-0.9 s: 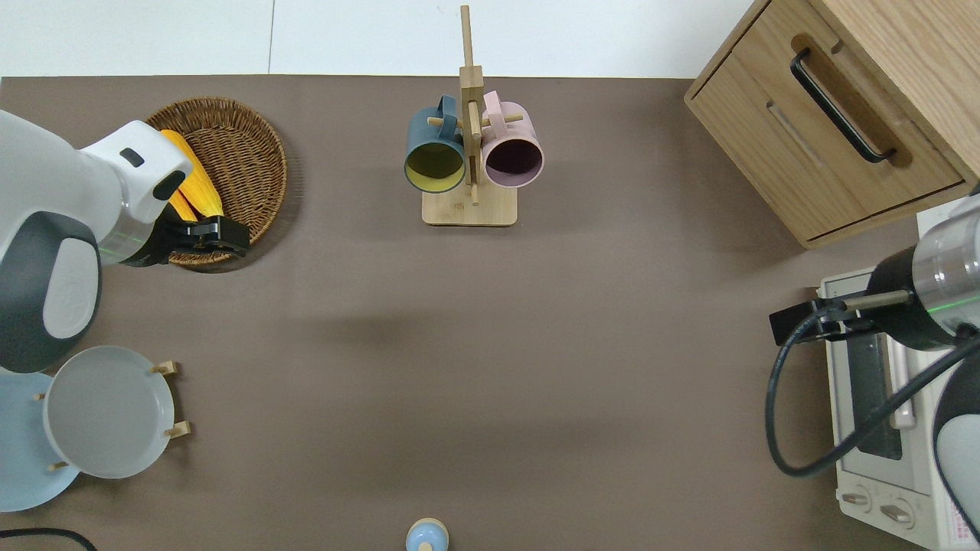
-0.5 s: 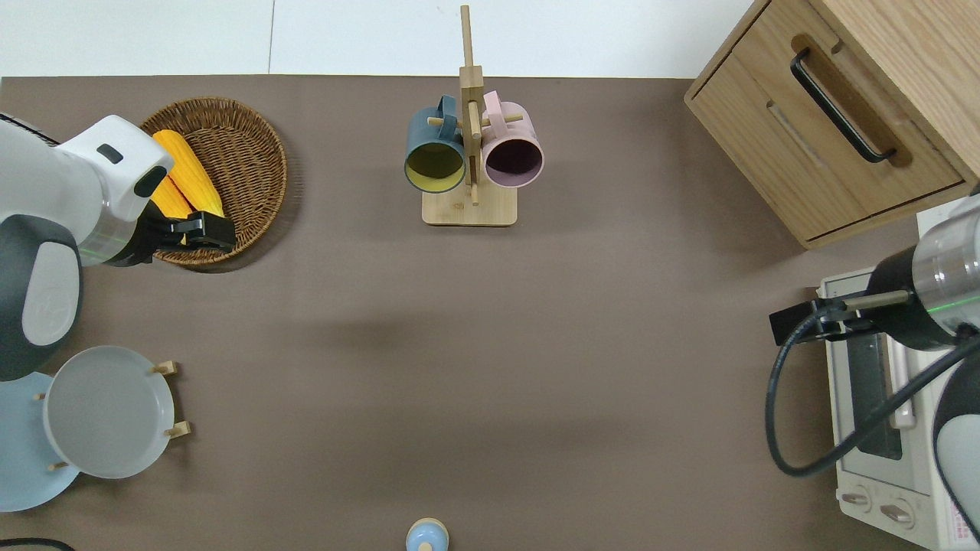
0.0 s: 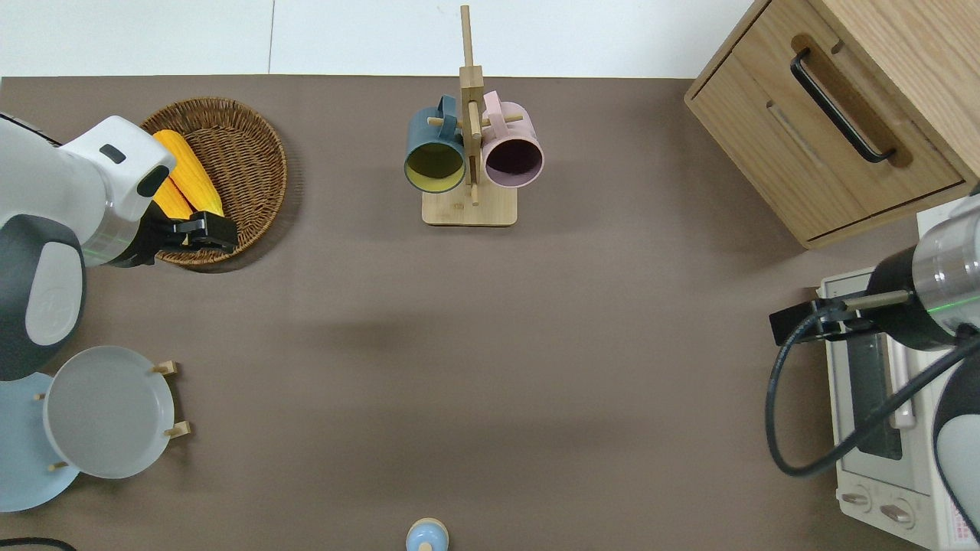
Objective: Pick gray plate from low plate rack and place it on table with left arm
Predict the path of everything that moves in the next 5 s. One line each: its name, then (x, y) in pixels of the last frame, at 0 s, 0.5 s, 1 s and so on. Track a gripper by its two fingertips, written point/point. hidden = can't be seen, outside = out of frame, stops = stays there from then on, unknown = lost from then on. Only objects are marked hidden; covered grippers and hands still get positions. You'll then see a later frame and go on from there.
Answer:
gray plate: (109, 412) (109, 412) (109, 412) (109, 412) (109, 412) (111, 411) (100, 408) (95, 406) (144, 399) (297, 392) (314, 389)
robot's left gripper: (227, 248)/(155, 258) (231, 265)/(160, 276) (188, 309)/(110, 320) (117, 376)/(28, 384) (70, 414)/outside (81, 419)/(39, 423) (70, 415)/(56, 417) (40, 413)/(25, 415) (139, 405)/(127, 408) (268, 394)/(258, 396) (301, 386)/(263, 394)

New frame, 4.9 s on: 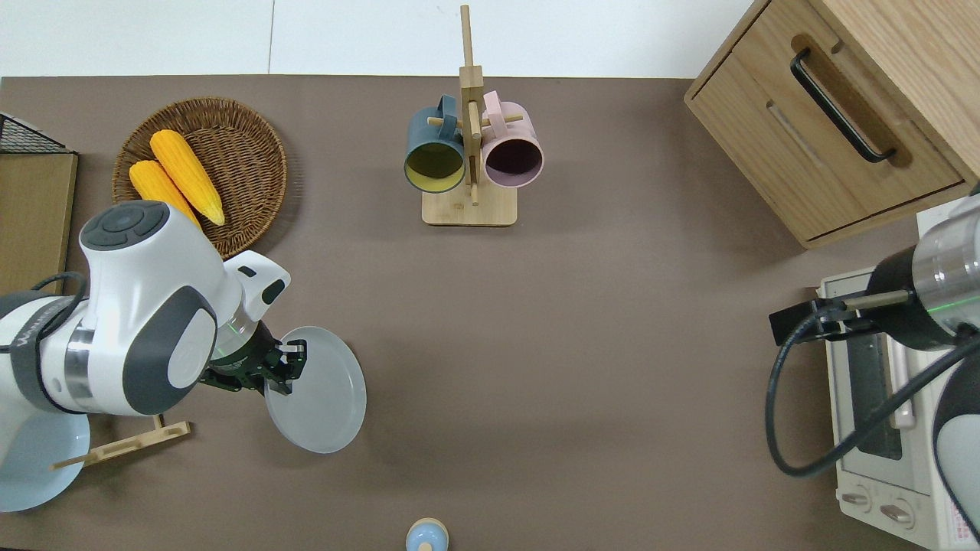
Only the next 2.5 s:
robot's left gripper: (298, 387)/(267, 394) (293, 367)/(230, 380) (269, 340)/(200, 356) (247, 312)/(172, 329) (211, 292)/(134, 300) (204, 294)/(126, 297)

